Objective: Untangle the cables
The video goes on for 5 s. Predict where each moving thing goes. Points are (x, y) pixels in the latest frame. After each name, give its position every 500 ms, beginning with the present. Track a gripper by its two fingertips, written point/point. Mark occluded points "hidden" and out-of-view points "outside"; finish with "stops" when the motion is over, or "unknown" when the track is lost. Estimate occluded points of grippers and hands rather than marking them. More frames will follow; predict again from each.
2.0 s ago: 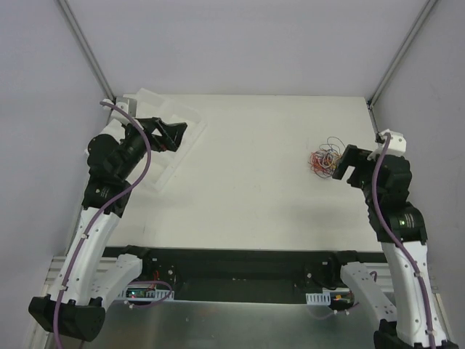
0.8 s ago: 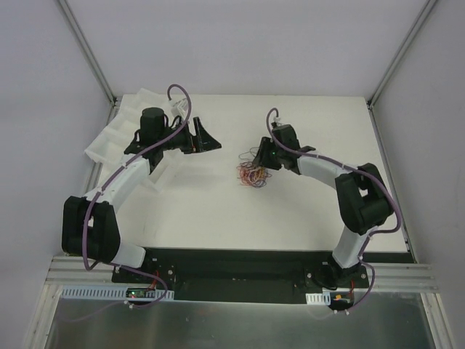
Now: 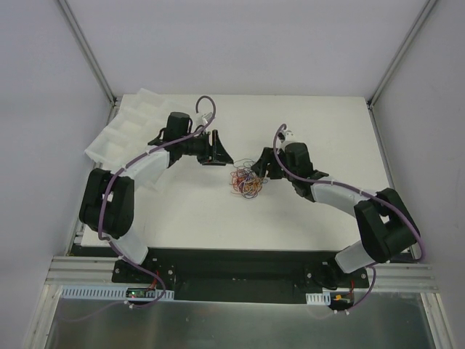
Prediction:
tangled bundle of coloured wires: (247, 181) (247, 182) (247, 186) (248, 189) (248, 190) (247, 191) (250, 190) (255, 178) (254, 178) (252, 181) (265, 174)
thin black wire: (246, 174) (247, 175) (247, 181) (248, 183) (249, 179) (249, 174) (245, 152) (211, 107) (196, 144) (196, 174) (201, 188)
thin black wire: (248, 180) (248, 182) (248, 185) (248, 187) (248, 188) (247, 188) (249, 186) (258, 175) (257, 175) (254, 180) (265, 174)
robot's left gripper: (227, 162)/(234, 160) (232, 166)/(239, 165) (234, 163)/(240, 169) (246, 181)/(248, 184) (244, 174)/(244, 175) (246, 155)/(247, 155) (251, 131)/(252, 131) (193, 78)/(194, 79) (190, 110)/(191, 111) (198, 157)/(199, 157) (217, 178)/(218, 178)
robot's right gripper: (252, 168)/(265, 167) (249, 168)/(249, 168) (244, 173)/(244, 173) (248, 169)/(248, 169) (246, 170)/(250, 164) (238, 177)/(250, 165) (242, 162)/(250, 160) (268, 161)/(275, 163) (262, 159)/(277, 160) (235, 171)/(243, 171) (259, 164)/(266, 167)

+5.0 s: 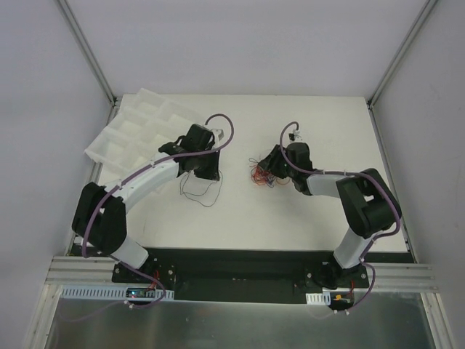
thin black wire: (201, 189) (206, 187) (207, 185) (207, 185) (205, 180) (188, 159) (160, 146) (160, 161) (145, 159) (147, 159) (151, 164)
robot's left gripper: (219, 179)/(219, 179) (197, 170)/(219, 171) (182, 196)/(197, 178) (189, 200)/(193, 188) (189, 185)/(190, 184) (166, 148)/(167, 147) (141, 137)/(142, 137) (140, 156)/(141, 156) (121, 154)/(122, 154) (122, 164)/(123, 164) (127, 167)/(128, 167)

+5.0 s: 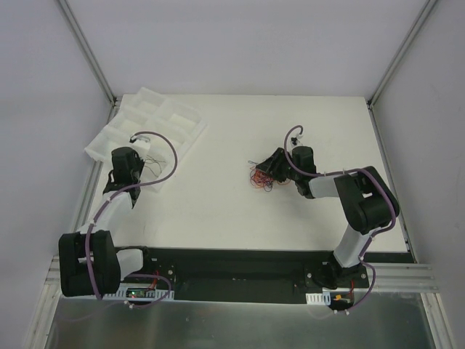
tangled bundle of coloured wires: (265, 176) (265, 176) (265, 176) (264, 177) (264, 177) (255, 179) (241, 183) (240, 184) stops
thin black wire: (151, 164) (150, 158) (148, 155) stops
thin black wire: (265, 174) (265, 174) (265, 175) (264, 175) (264, 176) (254, 177) (240, 179) (239, 181) stops
robot's left gripper: (127, 168)/(128, 168) (127, 164)/(127, 164) (137, 153)/(138, 154) (135, 157)/(142, 159) (126, 137)/(144, 139) (201, 148)/(211, 152) (225, 165)/(231, 167) (229, 174)/(237, 179) (229, 176)/(230, 176) stops
robot's right gripper: (257, 166)/(263, 171) (257, 167)/(263, 171) (257, 167)/(263, 171) (256, 167)/(262, 171) (252, 167)/(259, 171) (247, 174)/(251, 174) (240, 176)/(240, 176) (238, 175)/(238, 175) (239, 174)/(239, 174) (244, 175)/(246, 175) (243, 176)/(250, 175)

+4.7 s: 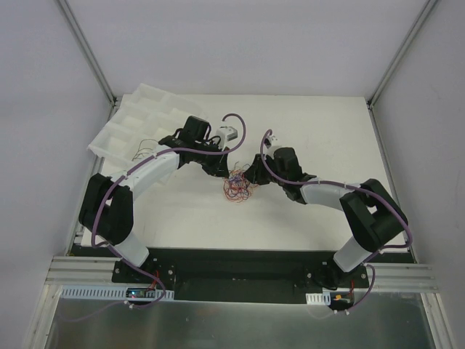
tangled bundle of coloured wires: (238, 185) (237, 185) (237, 186) (236, 187) (235, 188) (235, 188) (234, 188) (231, 187) (251, 175) (275, 168) (280, 167)
thin black wire: (238, 182) (237, 182) (237, 183) (235, 184) (234, 186) (234, 186) (233, 185) (231, 179) (224, 144) (219, 158) (223, 193)
robot's left gripper: (229, 175)/(230, 175) (228, 174)/(229, 175) (229, 175)/(230, 175) (229, 175)/(230, 176) (225, 181)/(228, 183) (220, 182)/(224, 186) (222, 186)/(222, 186) (230, 178)/(231, 179) (192, 121)/(193, 122) (202, 132)/(203, 132) (217, 180)/(218, 180)
robot's right gripper: (243, 175)/(247, 174) (245, 175)/(253, 173) (238, 171)/(243, 169) (238, 173)/(243, 171) (238, 175)/(244, 173) (238, 175)/(244, 173) (234, 179)/(239, 177) (227, 182)/(232, 183) (252, 171)/(258, 174) (291, 167)/(296, 172) (285, 169)/(290, 174)

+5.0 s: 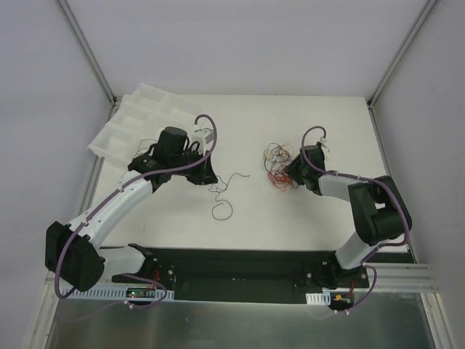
thin black wire: (224, 196) (217, 206) (221, 207) (224, 208) (213, 170) (202, 144) (191, 139) (180, 134) (173, 131) (175, 129) (178, 138)
robot's left gripper: (217, 180)/(218, 180) (216, 182)/(229, 188) (210, 191)/(226, 198) (215, 201)/(220, 204) (207, 181)/(208, 181) (181, 125)/(182, 125) (166, 117)/(167, 117) (156, 128)/(156, 128) (158, 124)/(159, 124) (160, 120)/(161, 120) (163, 133)/(164, 133)
robot's right gripper: (285, 169)/(290, 173) (281, 167)/(286, 172) (278, 168)/(283, 172) (277, 168)/(282, 172) (277, 168)/(282, 172) (274, 165)/(279, 169) (271, 162)/(276, 166) (270, 161)/(275, 165) stops

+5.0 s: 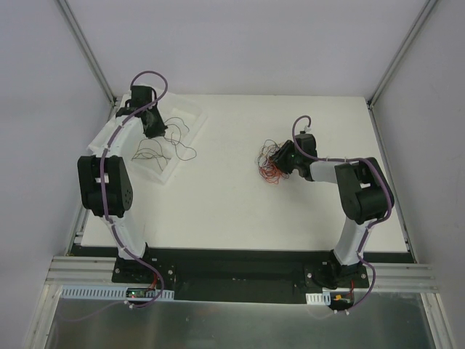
tangled bundle of coloured wires: (272, 162) (271, 162) (271, 161) (270, 161) (270, 161) (260, 170) (244, 187) (241, 191) stops
thin black wire: (178, 138) (175, 132) (170, 131) (165, 133) (161, 135) (159, 134) stops
robot's left gripper: (162, 134)/(163, 133) (158, 129)/(158, 129) (151, 127)/(151, 126) (148, 138)/(148, 138) (145, 136)/(154, 131) (148, 137)/(166, 127) (198, 160)/(210, 157) (224, 176)/(234, 176) (230, 165)/(240, 165) (234, 171)/(239, 171) (239, 176)/(240, 176)
robot's right gripper: (268, 160)/(272, 164) (267, 160)/(272, 164) (267, 160)/(271, 164) (266, 159)/(271, 163) (266, 159)/(271, 163) (258, 164)/(263, 167) (243, 186)/(253, 185) (249, 175)/(260, 175) (252, 171)/(261, 173) (249, 176)/(258, 178) (248, 175)/(257, 177)

